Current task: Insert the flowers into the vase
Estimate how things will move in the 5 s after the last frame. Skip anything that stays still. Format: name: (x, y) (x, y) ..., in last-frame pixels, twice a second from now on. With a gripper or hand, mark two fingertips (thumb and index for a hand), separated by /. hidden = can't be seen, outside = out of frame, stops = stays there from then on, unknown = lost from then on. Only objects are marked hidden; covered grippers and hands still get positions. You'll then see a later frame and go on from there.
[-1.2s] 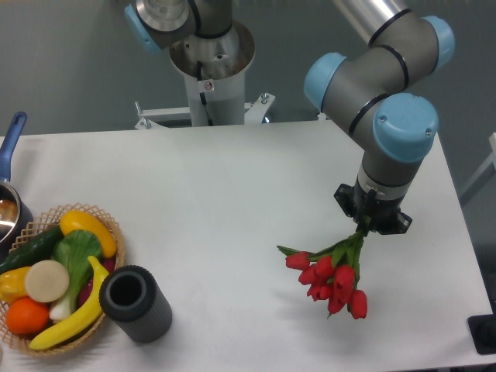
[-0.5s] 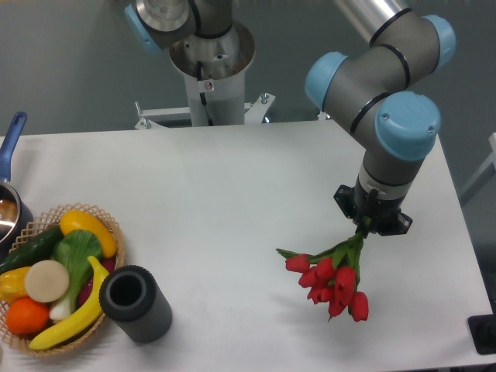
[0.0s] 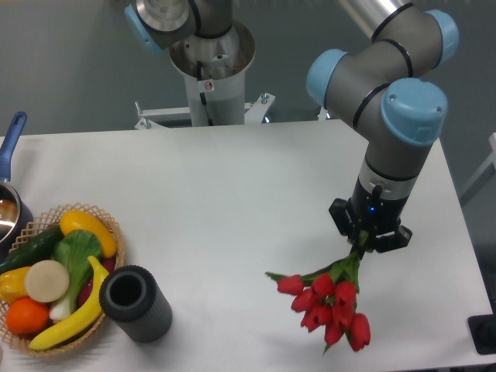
red tulip bouquet: (328, 298) (284, 322) (215, 325) (142, 310) (86, 283) (57, 267) (49, 266) (57, 273) (67, 282) (72, 283) (77, 283)
gripper: (361, 250)/(359, 249) (321, 285)/(320, 285) (252, 301)/(250, 300) (184, 300)/(183, 298) (130, 279)/(128, 276) (105, 277)/(103, 272) (96, 280)/(94, 275) (101, 282)/(99, 277) (111, 294)/(108, 287) (116, 297)/(111, 286) (119, 297)/(114, 285)

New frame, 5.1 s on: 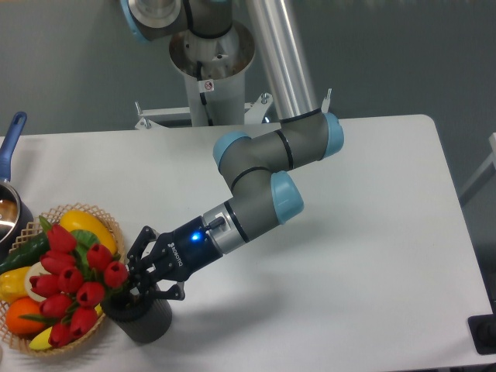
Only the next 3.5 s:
red tulip bouquet: (78, 284) (85, 284) (90, 284) (90, 284) (90, 284) (90, 284) (106, 229) (118, 188)
dark gray cylindrical vase: (136, 304) (136, 304) (136, 304) (136, 304) (136, 304) (136, 304) (145, 258) (152, 223)
human hand: outside outside outside outside outside (126, 346)/(179, 313) (135, 294)/(182, 266) (142, 254)/(184, 230)
gripper: (120, 297)/(115, 284) (128, 305)/(113, 270) (134, 305)/(115, 260) (162, 289)/(138, 244) (212, 252)/(179, 212) (284, 244)/(240, 213) (347, 243)/(299, 225) (363, 224)/(317, 208)

